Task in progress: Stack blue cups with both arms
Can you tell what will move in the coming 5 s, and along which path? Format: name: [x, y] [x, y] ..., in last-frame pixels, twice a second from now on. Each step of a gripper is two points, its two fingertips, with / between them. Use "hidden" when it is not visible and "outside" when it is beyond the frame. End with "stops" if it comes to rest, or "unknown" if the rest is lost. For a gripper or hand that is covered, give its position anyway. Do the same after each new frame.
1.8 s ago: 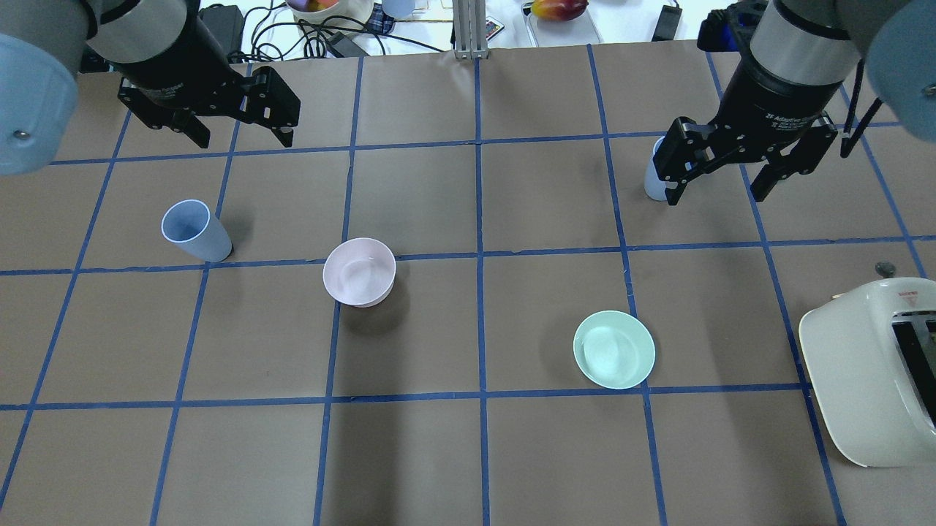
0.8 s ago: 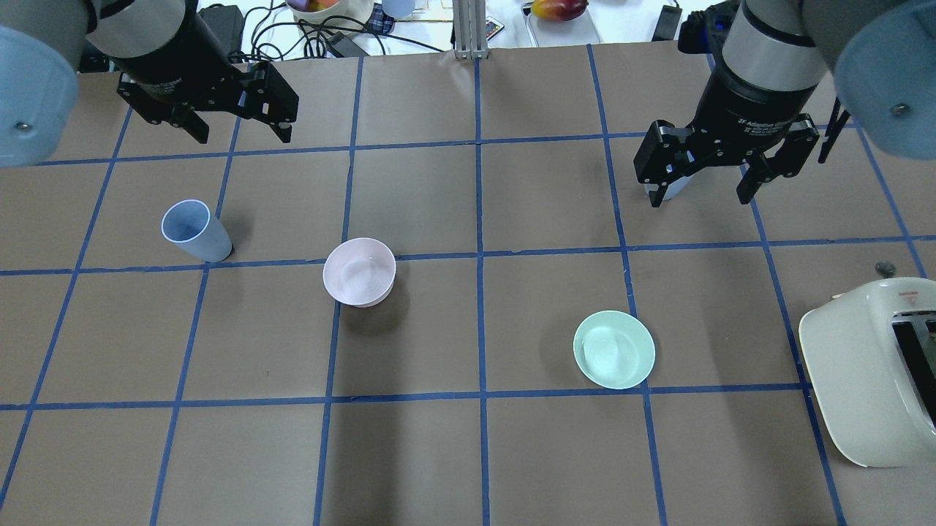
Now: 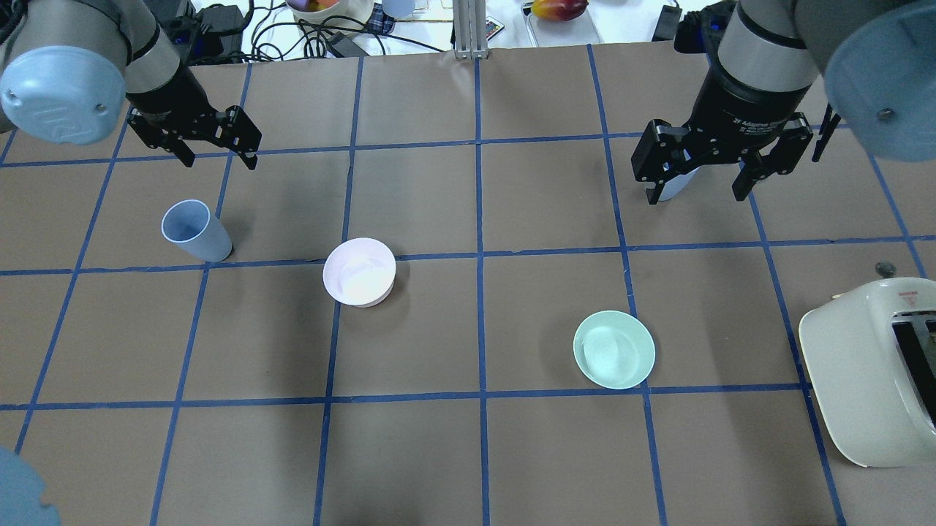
blue cup: [196, 231] [196, 231] [196, 231] [197, 229] [196, 215] [219, 194] [333, 204] [444, 283] [475, 339] [484, 380] [486, 378]
robot's left gripper: [195, 161]/[253, 163] [195, 202]/[247, 204] [201, 220]/[248, 223] [210, 223]/[230, 225] [213, 204]/[216, 204] [255, 176]/[258, 176] [356, 185]/[359, 184] [471, 262]/[474, 261] [507, 339]/[509, 337] [501, 360]/[503, 358] [501, 360]/[506, 357]
robot's right gripper: [654, 198]/[733, 195] [654, 197]/[734, 194] [656, 190]/[735, 188] [665, 175]/[743, 174] [679, 165]/[752, 166] [703, 137]/[770, 135] [697, 136]/[757, 133] [689, 142]/[744, 140] [681, 156]/[733, 154] [683, 166]/[723, 165] [702, 173]/[707, 173]

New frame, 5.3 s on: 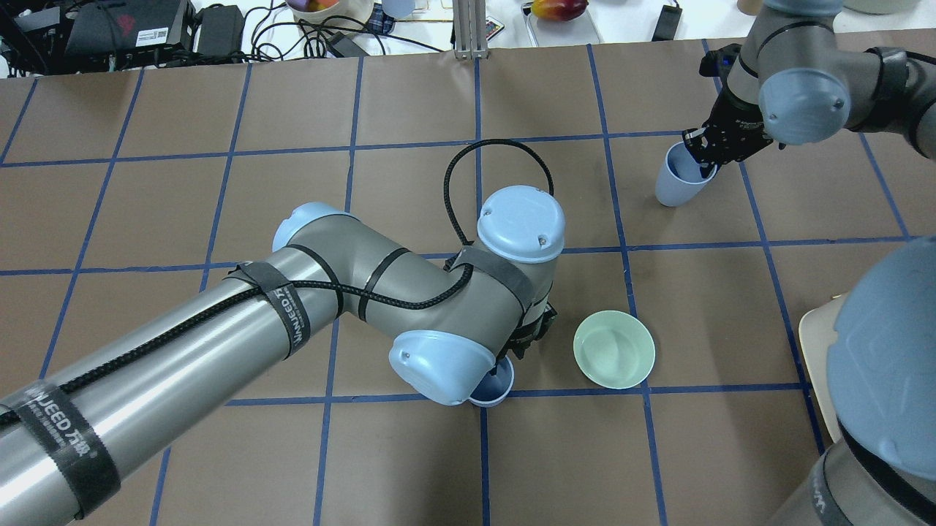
blue cup: [683, 174] [675, 171] [646, 184] [586, 231] [526, 278] [492, 315] [488, 329] [490, 338] [491, 346] [492, 356] [494, 369]
robot's left gripper: [493, 365]/[513, 353] [444, 292]/[501, 265] [325, 172]/[392, 156] [232, 128]/[302, 117] [215, 149]/[288, 141] [200, 180]/[276, 175] stops
robot's right gripper: [707, 172]/[710, 172] [704, 168]/[708, 168] [670, 183]/[674, 183] [593, 227]/[597, 226] [543, 275]/[547, 275] [520, 313]/[524, 312] [518, 325]/[522, 325] [520, 336]/[524, 335] [521, 342]/[526, 342] [506, 339]/[539, 336] [505, 276]/[575, 267]

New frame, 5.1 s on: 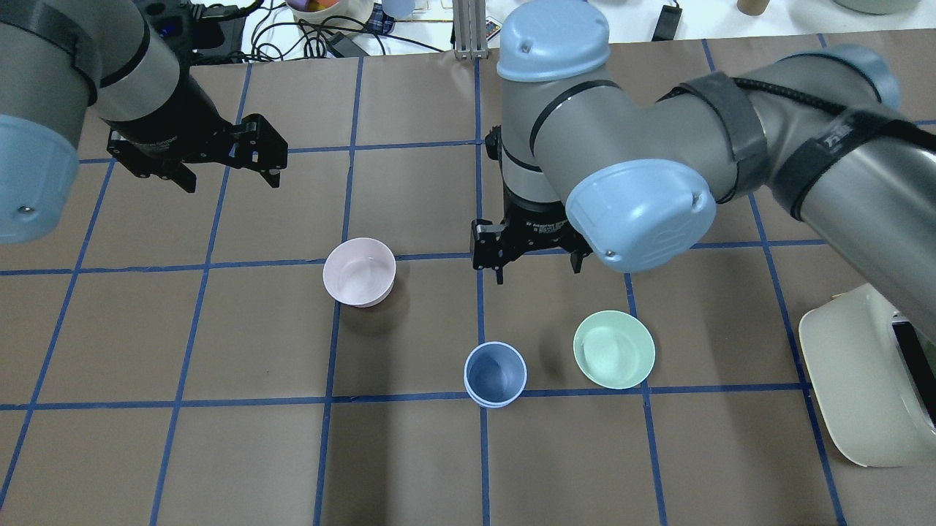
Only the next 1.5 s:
robot's right gripper: [521, 252]/[592, 240] [585, 185]/[661, 179] [646, 156]/[723, 154] [657, 154]/[737, 155]

